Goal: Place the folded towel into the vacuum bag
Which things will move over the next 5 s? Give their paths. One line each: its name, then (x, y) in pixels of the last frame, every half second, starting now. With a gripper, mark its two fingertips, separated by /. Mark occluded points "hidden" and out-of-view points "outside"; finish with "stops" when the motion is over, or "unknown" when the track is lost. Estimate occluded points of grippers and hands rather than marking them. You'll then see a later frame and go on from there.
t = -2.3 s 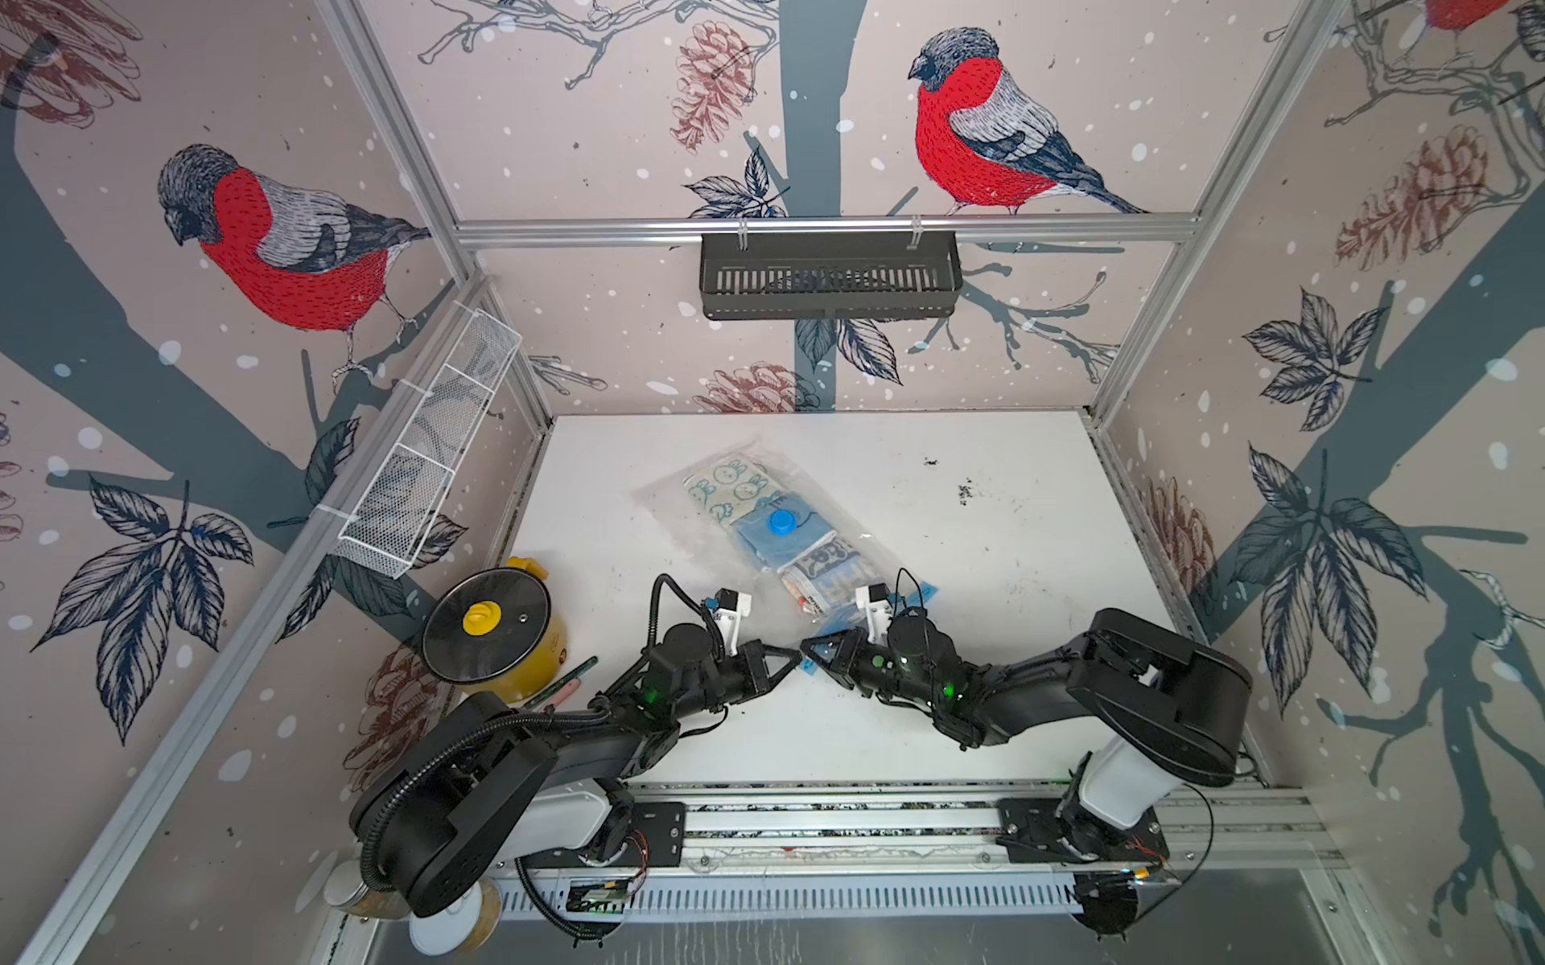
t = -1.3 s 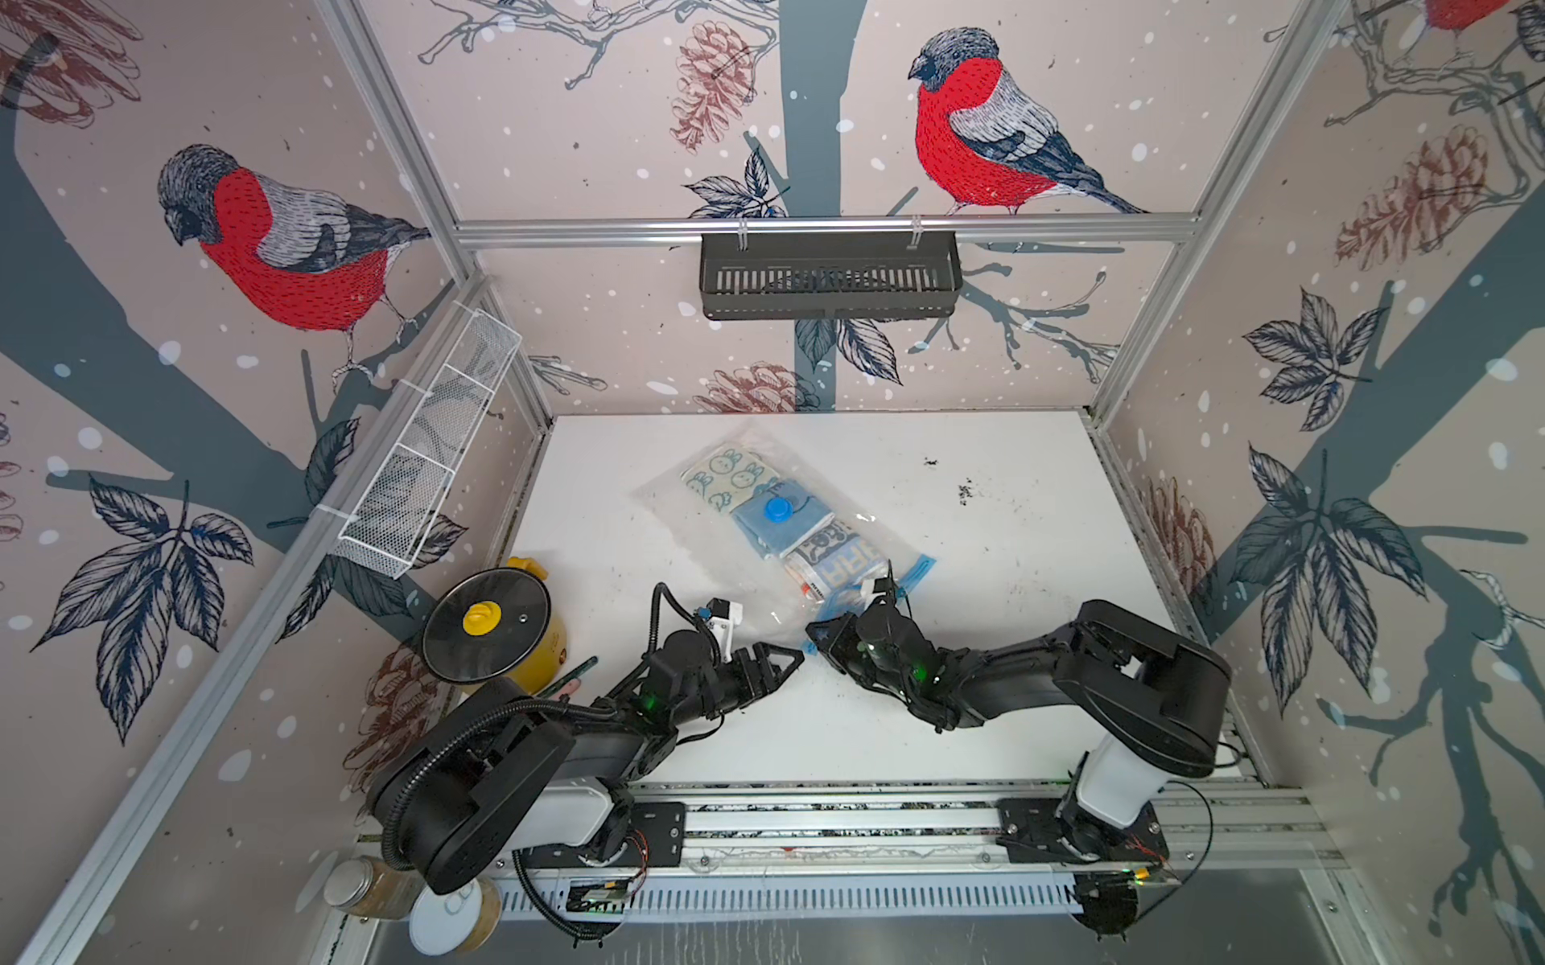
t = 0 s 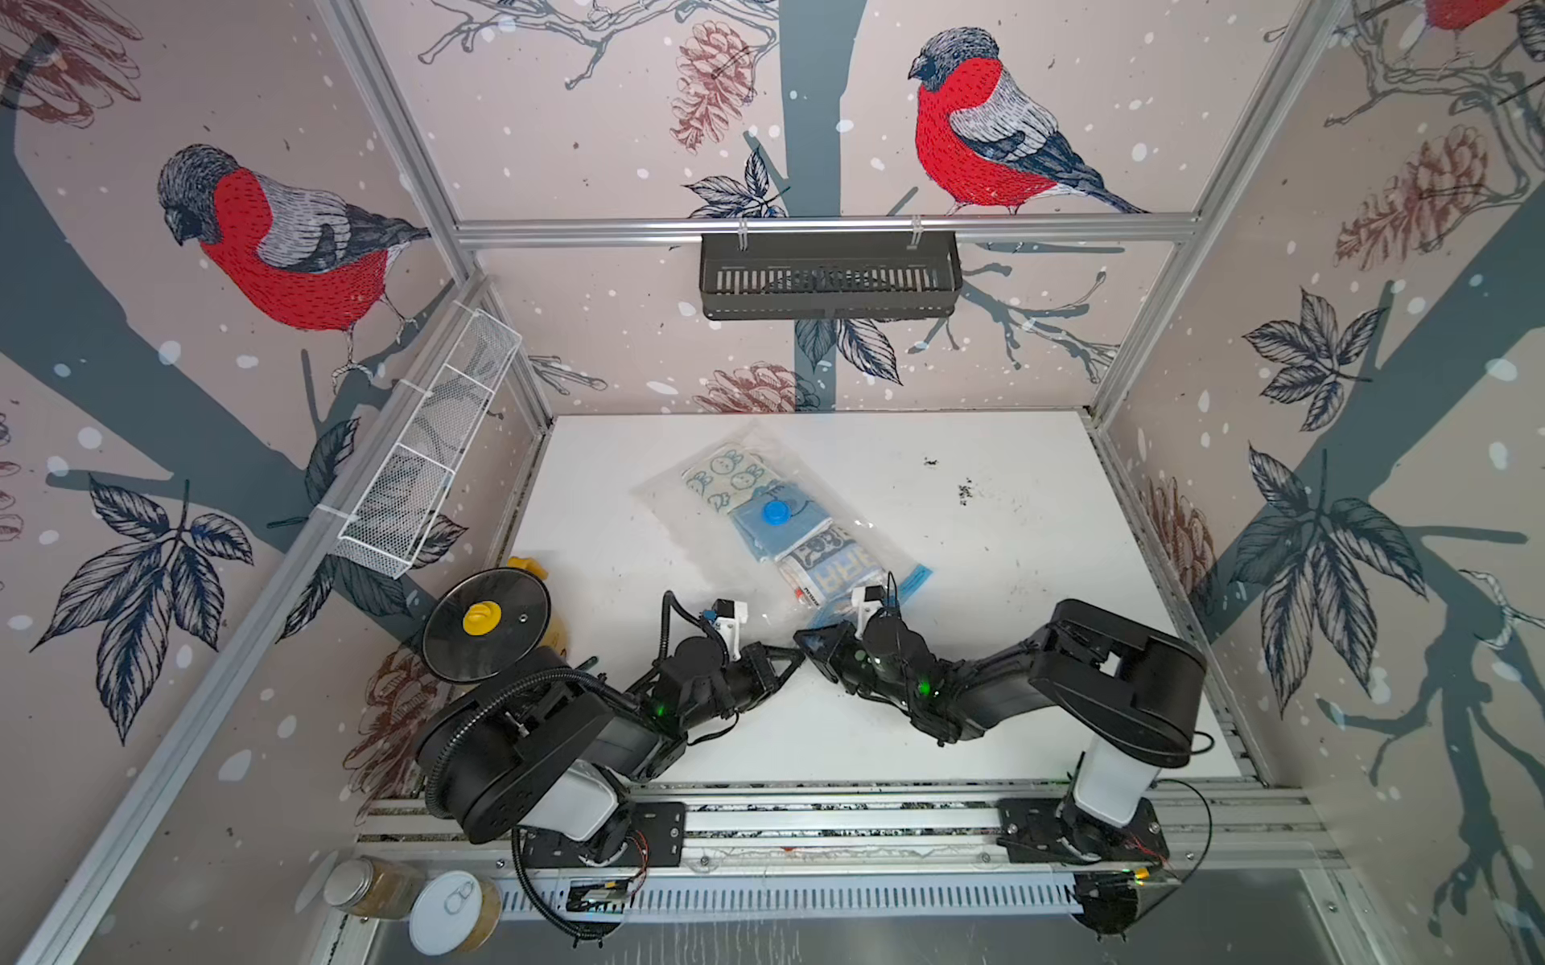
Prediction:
robot's left gripper: (801, 658)/(804, 655) (805, 656)/(805, 655) (806, 657)/(806, 657) (805, 655)/(805, 655) (801, 652)/(801, 652) (797, 655)/(797, 655) (789, 656)/(790, 656) (786, 659)/(786, 659) (780, 663)/(780, 663) (770, 672)/(770, 672) (762, 674)/(763, 674)
robot's right gripper: (795, 638)/(796, 640) (793, 636)/(800, 644) (802, 641)/(806, 646) (803, 643)/(804, 645) (803, 637)/(805, 639) (814, 637)/(816, 639) (825, 637)/(827, 639) (852, 629)/(853, 632) (881, 621)/(882, 624) (910, 609)/(912, 612) (919, 604)/(921, 607)

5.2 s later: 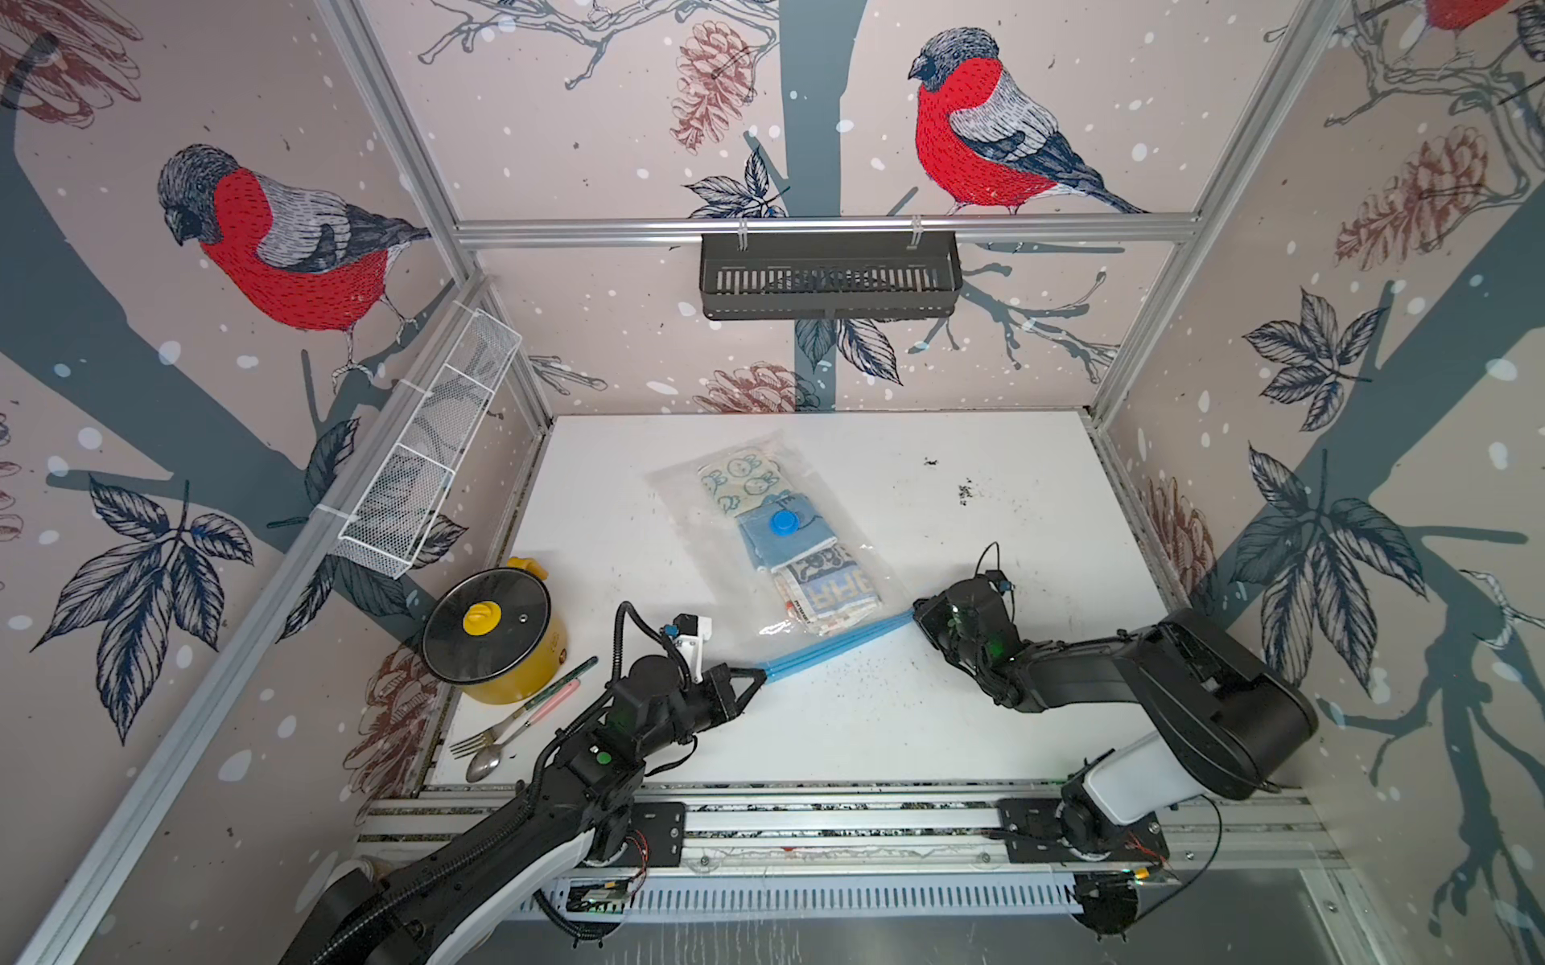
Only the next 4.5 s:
clear vacuum bag with blue zip strip: (780, 550) (784, 550) (786, 554) (784, 555) (799, 556) (832, 561) stops
folded patterned towel: (789, 540) (793, 540) (794, 540) (793, 542) (808, 543) (841, 546) stops
robot's left gripper: (762, 674)/(762, 674) (757, 662)/(759, 661) (699, 634)/(731, 612) (707, 602)/(735, 576) (708, 576)/(738, 551) (685, 541)/(725, 518) (649, 522)/(698, 500) (605, 535)/(664, 520) (603, 556)/(660, 547) (607, 548)/(662, 547)
robot's right gripper: (920, 604)/(923, 607) (917, 599)/(932, 611) (901, 544)/(944, 560) (845, 545)/(877, 548) (867, 558)/(867, 558) (939, 569)/(939, 570) (908, 563)/(922, 567) (1028, 482)/(1091, 505) (1085, 554)/(1146, 591) (1035, 544)/(1096, 560)

